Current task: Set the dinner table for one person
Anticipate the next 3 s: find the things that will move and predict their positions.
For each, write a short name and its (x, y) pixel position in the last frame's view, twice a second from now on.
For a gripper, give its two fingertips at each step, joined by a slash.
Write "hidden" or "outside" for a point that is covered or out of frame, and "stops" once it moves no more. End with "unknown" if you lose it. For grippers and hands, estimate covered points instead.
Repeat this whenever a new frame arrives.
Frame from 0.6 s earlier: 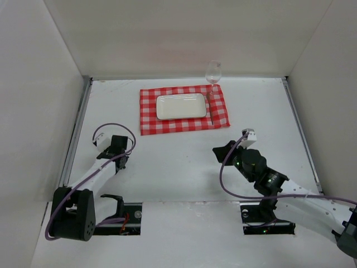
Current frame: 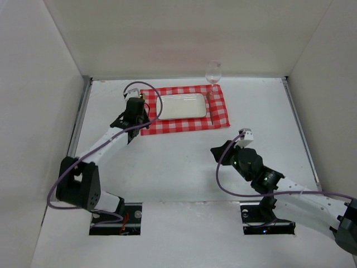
gold spoon with black handle: (144, 111) (151, 106) (150, 109) (150, 111) stops
robot's left gripper: (145, 119)/(147, 119) (151, 114)/(154, 114) (150, 115)/(152, 115) (148, 119)/(154, 118) (135, 113)/(154, 107) (124, 156)/(141, 145) (121, 166)/(136, 153)
robot's right gripper: (211, 149)/(215, 149) (210, 149)/(216, 149) (209, 150)/(216, 150) (209, 150)/(215, 150) (209, 149)/(215, 150) (215, 148)/(220, 148) (220, 145)/(227, 147)

